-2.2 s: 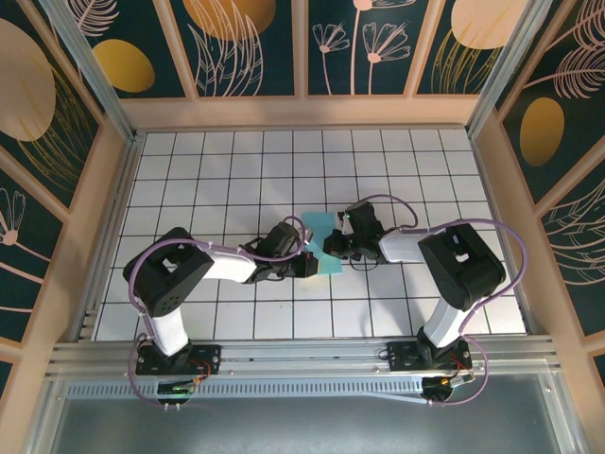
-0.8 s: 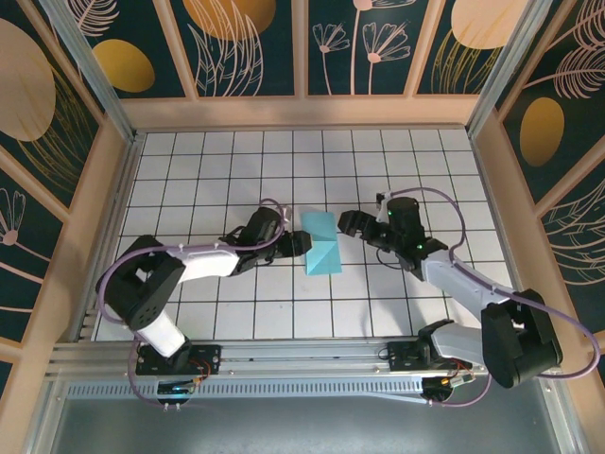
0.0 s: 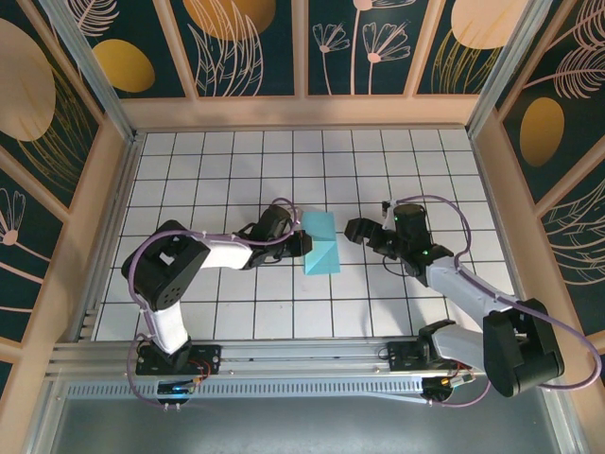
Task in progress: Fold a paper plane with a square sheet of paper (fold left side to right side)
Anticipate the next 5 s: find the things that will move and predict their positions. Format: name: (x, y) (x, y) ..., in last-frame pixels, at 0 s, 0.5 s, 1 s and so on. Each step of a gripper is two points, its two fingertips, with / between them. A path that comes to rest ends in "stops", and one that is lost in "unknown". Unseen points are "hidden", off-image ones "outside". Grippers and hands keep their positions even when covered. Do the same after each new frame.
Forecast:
light blue paper sheet: (320, 243) (315, 242) (309, 241) (309, 241) (309, 241) (309, 242) (309, 242) (309, 242) (309, 242) (308, 243) (308, 232)
robot's left gripper: (310, 244)/(311, 244) (301, 237)/(301, 237) (299, 239)/(299, 239) (298, 239)/(298, 239) (297, 245)/(297, 245) (291, 245)/(298, 243) (273, 240)/(290, 237) (264, 258)/(283, 251) (267, 258)/(286, 250) (267, 259)/(286, 249) (264, 252)/(280, 240)
robot's right gripper: (347, 228)/(368, 237) (329, 236)/(344, 243) (310, 224)/(324, 232) (306, 224)/(318, 231) (302, 229)/(312, 234) (304, 232)/(310, 234) (305, 232)/(309, 234) (304, 228)/(308, 229) (305, 230)/(308, 231) (306, 232)/(307, 232) (307, 220)/(307, 220)

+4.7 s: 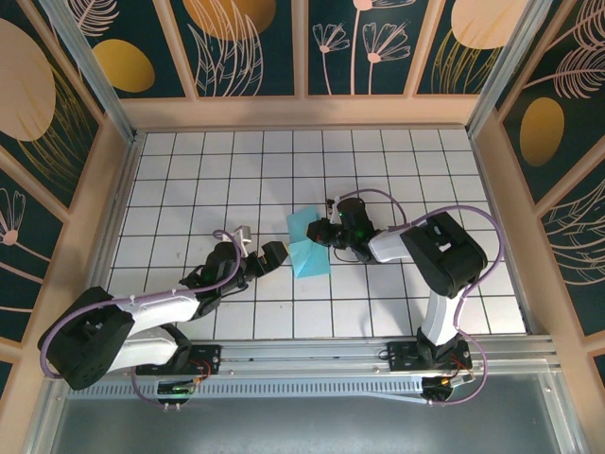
light blue paper sheet: (308, 243) (313, 223) (331, 204) (330, 205) (329, 206) (319, 210) (303, 216) (287, 222) (277, 235) (282, 248) (296, 249)
robot's left gripper: (267, 258)/(286, 248) (266, 246)/(279, 235) (293, 222)/(299, 216) (312, 224)/(317, 220) (315, 220)/(319, 217) (314, 218)/(315, 218) (306, 216)/(306, 216) (275, 222)/(275, 222) (267, 244)/(267, 244) (290, 254)/(292, 255) (308, 255)/(311, 256)
robot's right gripper: (307, 232)/(307, 232) (318, 206)/(318, 206) (336, 190)/(336, 190) (336, 191)/(336, 191) (335, 194)/(335, 194) (333, 195)/(334, 197) (337, 198)/(348, 204) (372, 209)/(403, 218) (395, 217)/(427, 230) (405, 220)/(434, 237) (401, 220)/(429, 236)

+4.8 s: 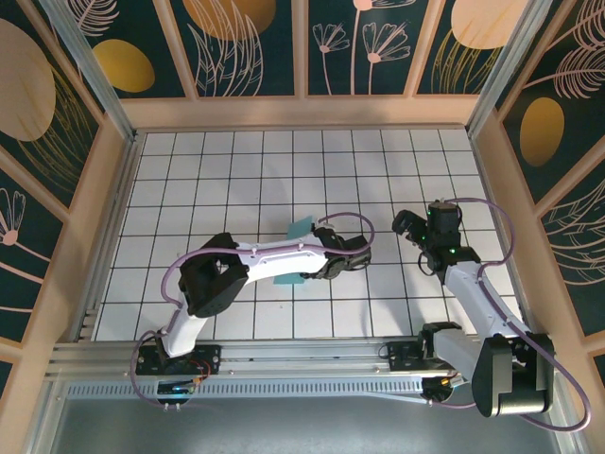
light blue paper sheet: (295, 253) (298, 242) stops
robot's left gripper: (302, 257)/(306, 258) (314, 243)/(324, 245) (297, 223)/(313, 221) (251, 236)/(268, 225) (246, 235)/(264, 224) (261, 245)/(273, 239) (274, 249)/(285, 244) (279, 251)/(288, 247) (284, 250)/(293, 247) (288, 248)/(289, 247) (287, 246)/(287, 246)
robot's right gripper: (402, 220)/(431, 236) (398, 221)/(426, 236) (376, 229)/(391, 238) (322, 237)/(322, 237) (313, 240)/(313, 240) (316, 243)/(316, 243) (316, 243)/(316, 243) (316, 243)/(316, 243) (316, 243)/(316, 243) (316, 243)/(316, 243) (319, 226)/(327, 227)

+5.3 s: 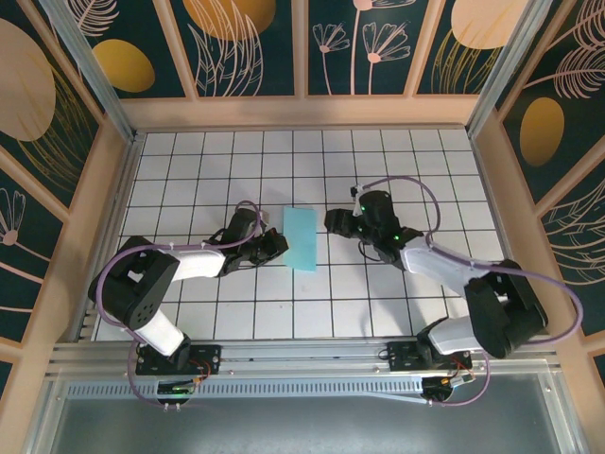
robot's left gripper: (287, 246)/(287, 246) (288, 248)/(288, 248) (288, 250)/(288, 250) (288, 252)/(288, 252) (289, 252)/(289, 252) (285, 251)/(289, 248) (264, 234)/(268, 230) (288, 230)/(288, 230) (300, 242)/(300, 242) stops
robot's right gripper: (328, 217)/(342, 218) (331, 233)/(352, 226) (300, 287)/(317, 265) (295, 280)/(310, 259) (291, 268)/(302, 255) (297, 264)/(297, 264) (297, 270)/(297, 270) (294, 270)/(295, 270) (296, 275)/(296, 275) (304, 274)/(304, 274) (308, 264)/(308, 264)

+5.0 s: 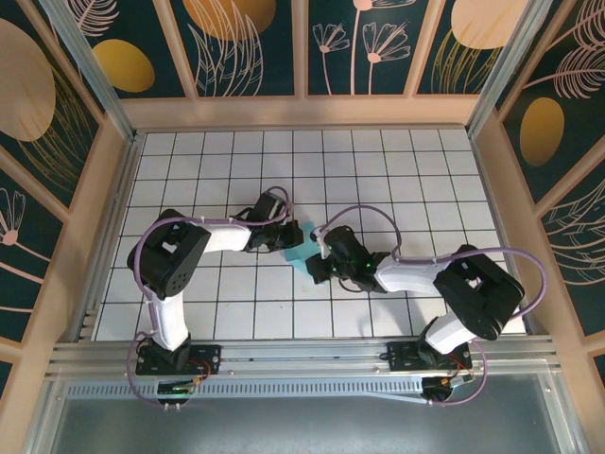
robot's left gripper: (301, 240)/(301, 240) (301, 240)/(301, 240) (301, 240)/(301, 240) (301, 240)/(301, 240) (301, 240)/(301, 240) (288, 226)/(289, 225) (287, 246)/(287, 246) (299, 255)/(299, 255) stops

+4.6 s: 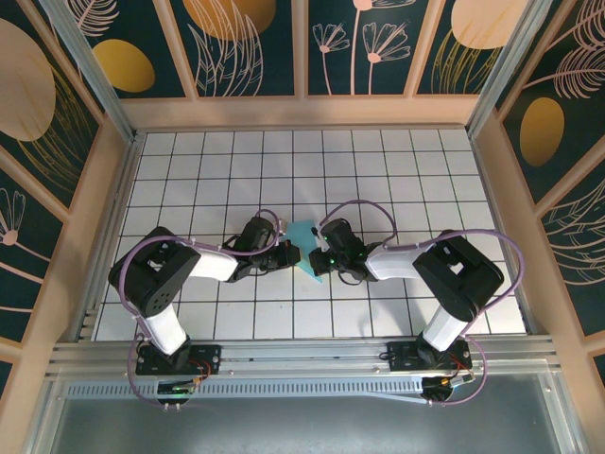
robot's right gripper: (313, 259)/(313, 259) (313, 259)/(313, 259) (311, 256)/(316, 254) (315, 251)/(316, 251) (311, 269)/(311, 269) (311, 275)/(311, 275) (312, 275)/(313, 275) (314, 276)/(314, 276) (323, 284)/(323, 284) (314, 272)/(314, 272) (313, 275)/(313, 275)

